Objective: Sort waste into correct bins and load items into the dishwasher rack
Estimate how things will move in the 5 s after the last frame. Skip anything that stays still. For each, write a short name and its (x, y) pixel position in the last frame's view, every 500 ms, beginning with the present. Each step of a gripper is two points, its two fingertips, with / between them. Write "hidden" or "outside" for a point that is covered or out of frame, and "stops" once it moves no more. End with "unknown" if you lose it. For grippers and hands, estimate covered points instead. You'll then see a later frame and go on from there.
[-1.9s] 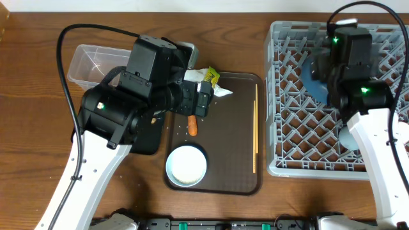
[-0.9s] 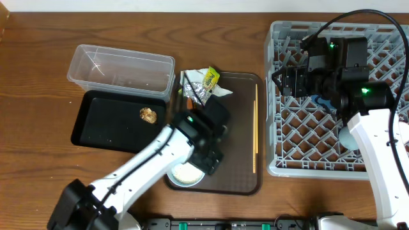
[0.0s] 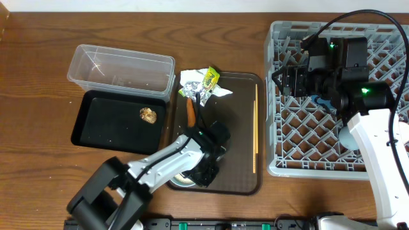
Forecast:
small light blue bowl: (185, 166) (186, 158) (165, 135) (140, 114) (134, 111) (128, 112) (128, 111) (130, 109) (135, 93) (173, 66) (250, 68)
white rice: (185, 167) (187, 159) (164, 138) (137, 122) (128, 131) stops
robot's left gripper: (197, 179)/(202, 182) (201, 175)/(202, 175) (184, 135)/(185, 135) (150, 104)/(150, 104) (139, 109)/(139, 109) (134, 109)/(134, 108) (133, 106)/(133, 106) (135, 105)/(135, 105) (139, 99)/(139, 99) (180, 63)/(180, 63) (270, 60)/(270, 60)
robot's right gripper: (274, 76)/(298, 74) (275, 76)/(298, 74) (275, 76)/(298, 74) (275, 76)/(298, 74) (275, 76)/(298, 74) (275, 76)/(298, 74) (275, 75)/(298, 73) (275, 75)/(297, 74) (275, 75)/(299, 74) (349, 66)/(373, 78) (365, 79)/(388, 97)

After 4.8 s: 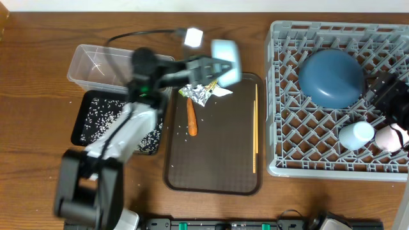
small light blue bowl: (226, 63) (287, 75) (291, 87) (283, 85) (281, 85) (288, 82) (303, 88) (304, 92) (306, 95) (302, 93) (301, 92)
robot's left gripper: (236, 60)/(236, 61) (297, 74)/(297, 74) (301, 83)/(301, 83) (285, 77)/(291, 75) (281, 79)/(293, 75) (293, 73)/(293, 73) (313, 89)/(313, 89) (312, 86)/(313, 86) (315, 89)/(315, 89) (305, 85)/(306, 84) (285, 83)/(298, 72)
robot's right gripper: (365, 78)/(389, 96) (364, 81)/(387, 98) (363, 83)/(386, 100) stops

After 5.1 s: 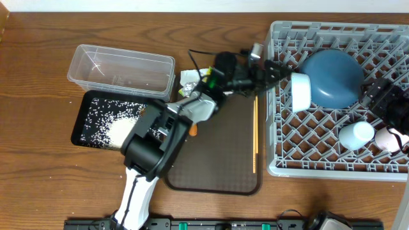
yellow foil wrapper: (201, 87) (201, 87) (201, 87) (201, 87) hidden hidden (166, 82) (157, 77) (152, 81) stops
robot's left gripper: (280, 79)/(291, 68) (252, 57)/(260, 45) (190, 64)/(219, 62) (200, 78)/(220, 87) (207, 88)/(210, 90) (196, 81)/(196, 81) (148, 65)/(148, 65) (133, 64)/(151, 61) (151, 66)/(152, 66) (185, 82)/(187, 83) (204, 86)/(227, 96)
robot's right gripper: (361, 85)/(385, 103) (352, 85)/(379, 100) (335, 82)/(363, 93) (332, 84)/(361, 95) (330, 86)/(357, 99) (330, 87)/(356, 100) (329, 88)/(356, 100) (329, 88)/(356, 100) (329, 88)/(356, 100) (329, 89)/(355, 102) (328, 91)/(354, 104)

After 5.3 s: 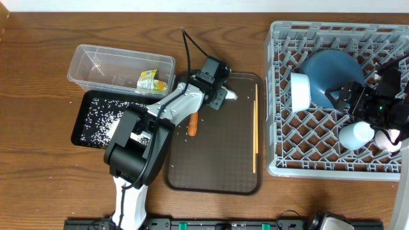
white paper napkin: (211, 88) (191, 68) (158, 70) (144, 72) stops
orange carrot: (194, 116) (194, 116) (194, 116) (194, 116) (194, 117) (194, 118) (189, 121) (160, 119) (141, 123) (136, 131) (136, 132)
robot's left gripper: (211, 93)/(215, 95) (196, 71)/(197, 71) (142, 75)/(159, 75) (153, 81)/(176, 84) (194, 118)/(212, 126) (189, 119)/(199, 123) (189, 128)/(191, 129) (155, 122)/(159, 123) (134, 132)/(142, 131) (135, 112)/(151, 109) (216, 96)/(229, 99)

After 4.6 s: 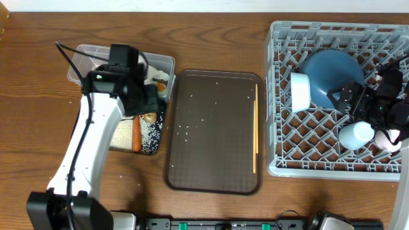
wooden chopstick: (254, 137) (254, 137) (254, 137) (254, 137) (252, 138) (245, 136) (240, 123) (278, 94) (279, 99) stops
robot's left gripper: (145, 105)/(161, 102) (227, 103)/(239, 106) (208, 103)/(223, 105) (128, 99)/(161, 91) (120, 105)/(151, 95) stops
robot's right gripper: (330, 93)/(358, 106) (329, 95)/(357, 109) (296, 98)/(320, 102) (236, 114)/(255, 113) (238, 126)/(254, 125) (242, 127)/(242, 127) (238, 111)/(238, 111) (279, 82)/(279, 82) (271, 84)/(283, 83) (237, 109)/(247, 106) (241, 117)/(254, 115)

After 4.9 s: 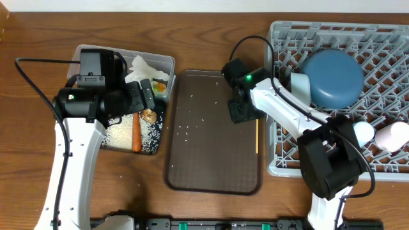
wooden chopstick: (257, 119) (257, 119) (246, 114) (251, 87) (270, 87) (281, 97) stops
robot's right gripper: (239, 117)/(252, 115) (246, 122)/(259, 121) (243, 122)/(243, 122) (249, 85)/(249, 85) (275, 80)/(287, 79) (270, 63)/(294, 61) (300, 92)/(346, 89) (334, 143)/(386, 141) (334, 110)/(383, 113) (327, 117)/(369, 122) (320, 122)/(358, 127)

